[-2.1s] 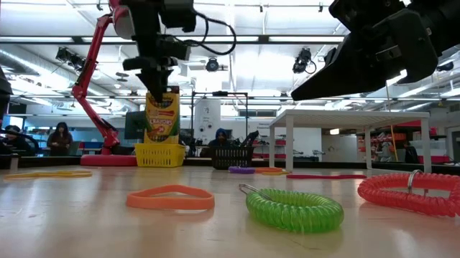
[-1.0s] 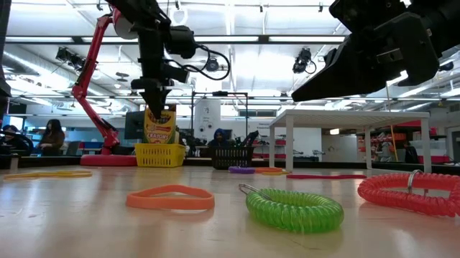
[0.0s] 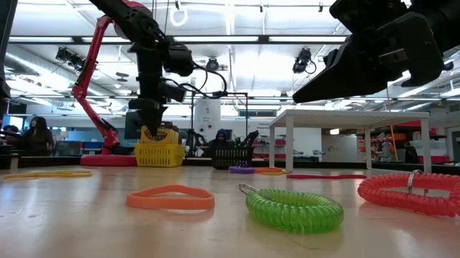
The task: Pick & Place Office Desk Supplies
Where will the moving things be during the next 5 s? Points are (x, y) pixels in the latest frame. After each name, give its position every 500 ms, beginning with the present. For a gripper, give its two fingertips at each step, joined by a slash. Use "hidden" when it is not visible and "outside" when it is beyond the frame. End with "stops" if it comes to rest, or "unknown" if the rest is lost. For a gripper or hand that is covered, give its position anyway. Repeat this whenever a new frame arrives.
purple coil keychain: (241, 170) (241, 170) (241, 170) (241, 170) (241, 170) (241, 170) (241, 170) (241, 170) (242, 170) (242, 168) (231, 144)
robot's left gripper: (157, 135)/(154, 137) (158, 134)/(155, 136) (157, 128)/(151, 134) (156, 112)/(152, 115) (165, 106)/(164, 106) (173, 88)/(172, 87) (163, 80)/(163, 79) (165, 85)/(164, 84) (164, 89)/(164, 88) stops
robot's right gripper: (295, 98)/(295, 98) (295, 97)/(294, 97) (295, 97)/(294, 97) (296, 98)/(296, 98) (298, 96)/(297, 96) (293, 94)/(293, 95) (312, 147)/(312, 145) (244, 132)/(254, 132) (230, 153)/(241, 150) (231, 170)/(238, 167) (225, 149)/(226, 148)

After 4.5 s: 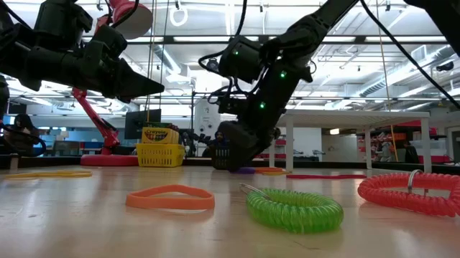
purple coil keychain: (242, 170) (232, 145) (228, 138) hidden hidden hidden hidden hidden hidden hidden hidden
robot's left gripper: (164, 89)/(164, 88) (164, 89)/(164, 88) (164, 89)/(163, 89) (161, 99)/(160, 98) (160, 98)/(159, 98) (164, 104)/(163, 104) (170, 115)/(169, 115) stops
robot's right gripper: (230, 170)/(238, 167) (226, 152)/(228, 152) (222, 132)/(224, 132) (223, 136)/(230, 135) (251, 107)/(252, 107) (270, 126)/(273, 126) (248, 131)/(252, 130) (248, 149)/(252, 146) (254, 161)/(257, 156) (254, 171)/(256, 167) (252, 172)/(252, 172)

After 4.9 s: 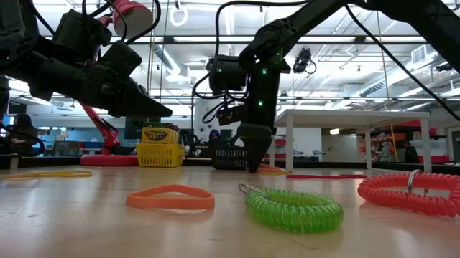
orange rubber band: (267, 168) (263, 169) (259, 170) (259, 170) (259, 170) (259, 170) (244, 163) (212, 145) (189, 128) (165, 112) (140, 95)
robot's left gripper: (171, 113)/(171, 113) (171, 110)/(169, 109) (175, 105)/(173, 104) (175, 105)/(172, 104) (175, 105)/(172, 104) (174, 104)/(171, 103) (174, 104)/(171, 103) (174, 107)/(171, 106) (174, 111)/(165, 114) (180, 116)/(178, 117) (170, 103)/(170, 103)
robot's right gripper: (253, 173)/(254, 172) (236, 144)/(237, 144) (247, 164)/(250, 161) (244, 168)/(249, 166) (246, 169)/(250, 167) (242, 171)/(245, 170) (232, 155)/(232, 155) (203, 126)/(204, 126) (183, 106)/(183, 106) (177, 98)/(177, 98) (201, 60)/(204, 61)

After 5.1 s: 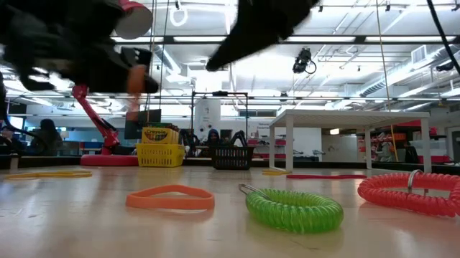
robot's left gripper: (160, 88)/(159, 88) outside outside outside (62, 116)/(61, 116) (77, 153)/(71, 153) (68, 174)/(53, 177) (68, 172)/(67, 172) (109, 60)/(109, 60) outside outside
robot's right gripper: (211, 67)/(213, 67) (236, 104)/(236, 104) (236, 81)/(236, 81) (250, 71)/(250, 71) (266, 77)/(265, 78) (271, 81)/(271, 81) stops

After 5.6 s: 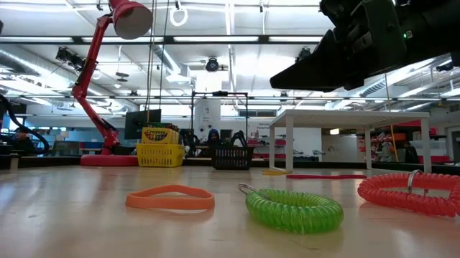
red coil keychain: (415, 193) (415, 193) (415, 193) (415, 193) (415, 193) (417, 193) (422, 196) (424, 197) (419, 199) (330, 115) (277, 114)
robot's left gripper: outside outside (179, 63)/(178, 61) (194, 84)/(193, 84) (196, 88)/(195, 87) (196, 89)/(195, 88) (195, 93)/(194, 92) stops
robot's right gripper: (272, 82)/(272, 82) (273, 85)/(273, 86) (273, 85)/(273, 85) (301, 111)/(301, 111) (334, 131)/(332, 133) (396, 171)/(377, 173) (386, 177)/(384, 177) (379, 124)/(371, 127) (437, 210)/(387, 198) (342, 117)/(338, 118) (239, 83)/(239, 83)

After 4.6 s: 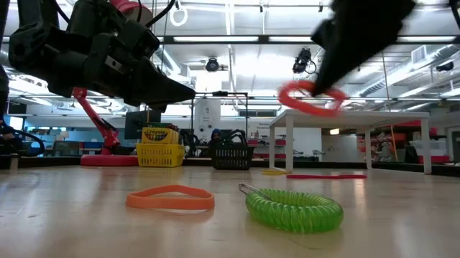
red coil keychain: (313, 98) (268, 118) (232, 135) hidden hidden hidden hidden hidden hidden hidden hidden
dark pink rubber band: (326, 176) (326, 176) (326, 176) (326, 176) (326, 176) (326, 176) (327, 176) (326, 175) (298, 164) (266, 163) (262, 179)
robot's left gripper: (195, 94)/(194, 93) (195, 95)/(195, 94) (192, 105)/(192, 104) (197, 108)/(196, 107) (195, 109)/(195, 109) (196, 113)/(196, 113) (196, 113)/(196, 113) (195, 115)/(195, 115) (201, 100)/(199, 97) (240, 114)/(241, 114) (253, 136)/(255, 137)
robot's right gripper: (315, 96)/(314, 96) (234, 91)/(234, 91) (231, 134)/(232, 133) (231, 123)/(235, 122) (257, 106)/(257, 106) (307, 140)/(307, 140) (334, 174)/(331, 171) (329, 179)/(327, 178) (297, 155)/(297, 155) (265, 112)/(265, 112) (267, 112)/(267, 112)

